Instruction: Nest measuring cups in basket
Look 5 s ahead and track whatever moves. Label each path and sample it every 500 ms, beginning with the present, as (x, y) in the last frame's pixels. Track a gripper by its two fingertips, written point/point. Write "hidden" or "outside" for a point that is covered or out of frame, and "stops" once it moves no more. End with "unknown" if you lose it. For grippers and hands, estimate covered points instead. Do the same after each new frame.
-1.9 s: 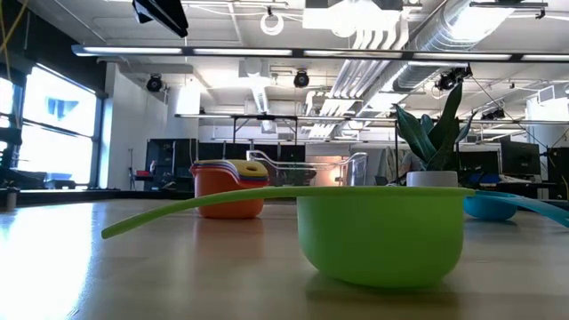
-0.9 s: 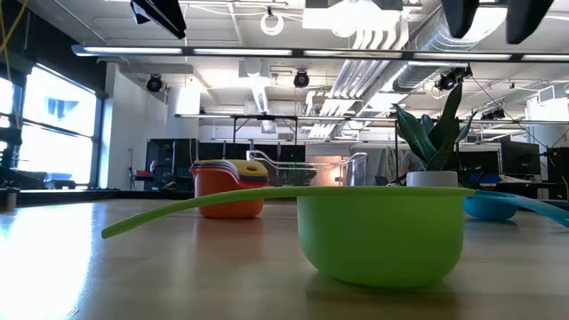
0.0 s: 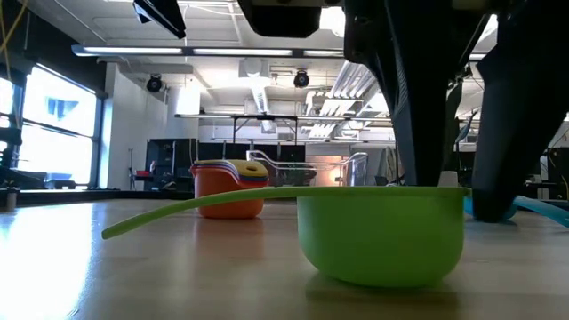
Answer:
green measuring cup: (357, 229) (339, 228) (315, 202) (290, 107) (266, 109) (246, 123) (231, 127) (233, 144) (232, 164) (231, 172) (231, 172)
robot's left gripper: (184, 37)/(183, 32) (184, 37)/(183, 32) (178, 39)/(176, 34) (158, 45)/(156, 41) (152, 36)/(153, 30) (151, 37)/(154, 33) (152, 40)/(156, 35) stops
robot's right gripper: (443, 221)/(496, 229) (438, 233)/(467, 238) (442, 203)/(443, 203) (341, 93)/(341, 93) (275, 111)/(276, 111) (245, 122)/(245, 122) (243, 135)/(243, 135) (244, 154)/(244, 154) (241, 154)/(242, 155) (243, 149)/(247, 152) (300, 131)/(303, 133)

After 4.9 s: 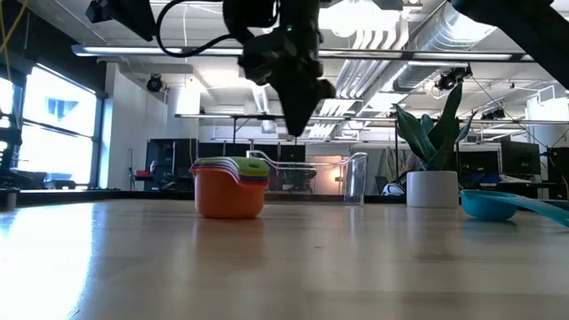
blue measuring cup: (502, 205) (502, 205) (502, 205) (502, 205) (502, 205) (503, 205) (495, 198) (444, 158) (380, 96) (331, 51) (309, 27)
robot's left gripper: (153, 41)/(157, 37) (153, 41)/(156, 37) (154, 40)/(156, 37) (155, 40)/(157, 36) (156, 39)/(160, 35) (156, 39)/(160, 35) (156, 39)/(160, 35) (143, 40)/(144, 36) (129, 75)/(129, 71) (134, 119)/(135, 115) (148, 142)/(150, 137)
robot's right gripper: (291, 135)/(294, 137) (345, 142)/(348, 143) (394, 138)/(399, 139) (464, 145)/(470, 146) (503, 180)/(516, 178) (503, 205)/(518, 203) (508, 205)/(509, 204) (443, 154)/(444, 154) (383, 94)/(383, 94) (339, 61)/(339, 61) (320, 40)/(320, 40)

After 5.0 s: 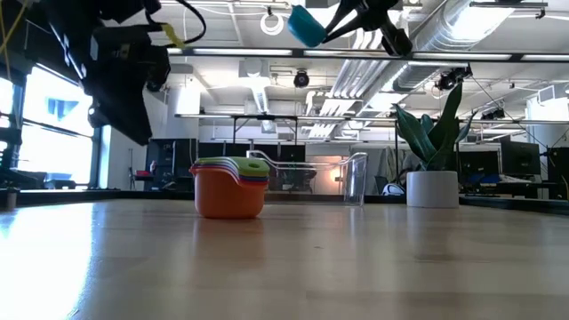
green measuring cup: (231, 172) (231, 172) (238, 172) (267, 173) (294, 173) stops
blue measuring cup: (309, 27) (311, 28) (314, 31) (318, 35) (316, 49) (307, 83) (301, 124) (300, 142) (301, 147) (299, 169) (299, 169)
orange measuring cup with nested cups: (229, 189) (229, 189) (236, 189) (264, 189) (292, 189) stops
robot's left gripper: (148, 142)/(150, 137) (167, 182)/(171, 178) (189, 195)/(193, 191) (221, 194)/(226, 189) (235, 179)/(239, 174) (223, 122)/(226, 115) (225, 76)/(229, 68) (226, 76)/(229, 68) (226, 77)/(229, 70) (225, 78)/(229, 70) (221, 73)/(224, 64)
robot's right gripper: (320, 40)/(320, 40) (323, 43)/(323, 43) (326, 45)/(326, 45) (330, 49)/(330, 49) (330, 58)/(330, 58) (317, 92)/(317, 92) (310, 136)/(310, 136) (310, 148)/(310, 148) (310, 155)/(310, 155) (307, 153)/(312, 158) (310, 107)/(317, 116)

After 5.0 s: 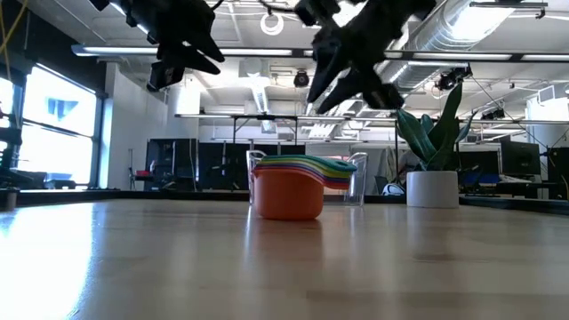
purple measuring cup: hidden hidden hidden hidden hidden hidden hidden hidden (456, 124) (341, 120) (300, 122)
robot's left gripper: (221, 73)/(224, 64) (204, 76)/(206, 67) (202, 75)/(203, 66) (203, 75)/(204, 66) (203, 76)/(204, 66) (205, 78)/(207, 69) (205, 78)/(206, 69) (184, 63)/(185, 53) (162, 42)/(162, 30) (146, 55)/(148, 44) (145, 55)/(148, 45)
robot's right gripper: (310, 107)/(317, 116) (396, 77)/(408, 87) outside outside outside outside outside outside (430, 127)/(430, 127) (311, 111)/(311, 111) (289, 119)/(289, 119)

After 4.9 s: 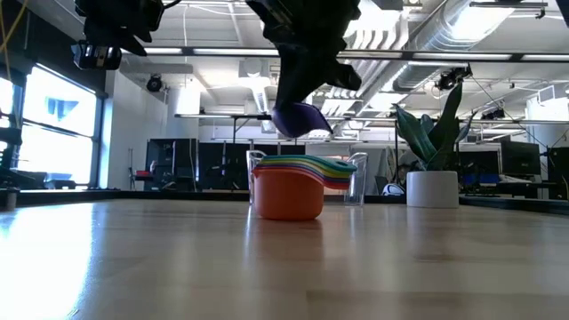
purple measuring cup: (299, 119) (303, 134) (303, 157) (300, 164) stops
robot's left gripper: (145, 55)/(148, 45) (145, 56)/(149, 46) (145, 56)/(149, 46) (146, 55)/(148, 44) (135, 42)/(134, 32) (124, 42)/(118, 32) (120, 59)/(114, 52) (129, 97)/(123, 93) stops
robot's right gripper: (282, 111)/(282, 111) (290, 137)/(290, 137) (283, 138)/(287, 141) (278, 118)/(285, 124) (244, 31)/(250, 39) (237, 3)/(245, 13) (239, 1)/(247, 11) outside/(247, 7) (307, 30)/(316, 37) (332, 38)/(341, 42) (330, 66)/(340, 69)

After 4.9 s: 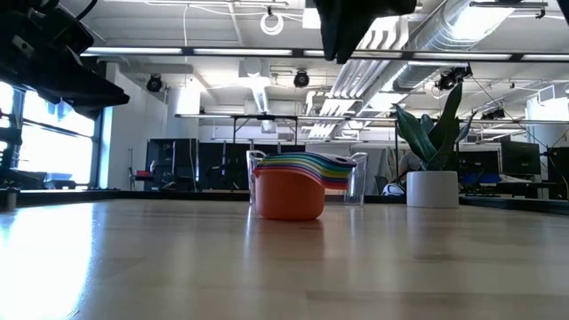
green measuring cup: (295, 173) (295, 173) (295, 173) (295, 173) (296, 173) (297, 173) (297, 174) (296, 174) (294, 174) (294, 167) (292, 149)
blue measuring cup: (298, 169) (298, 169) (298, 169) (298, 169) (298, 169) (299, 169) (299, 169) (297, 170) (296, 169) (296, 162) (294, 145)
purple measuring cup: (300, 164) (300, 164) (300, 164) (300, 164) (301, 164) (302, 164) (302, 165) (300, 165) (299, 165) (298, 158) (296, 140)
orange measuring cup with nested cups: (293, 189) (293, 189) (293, 189) (293, 189) (294, 189) (295, 189) (294, 189) (292, 189) (291, 189) (290, 182) (288, 164)
robot's right gripper: (332, 60)/(341, 63) (315, 63)/(349, 75) (292, 93)/(345, 109) (281, 147)/(343, 162) (290, 178)/(347, 186) (297, 180)/(341, 187) (301, 180)/(325, 185) (305, 180)/(328, 186) (303, 180)/(326, 185) (302, 169)/(324, 175) (301, 156)/(321, 162)

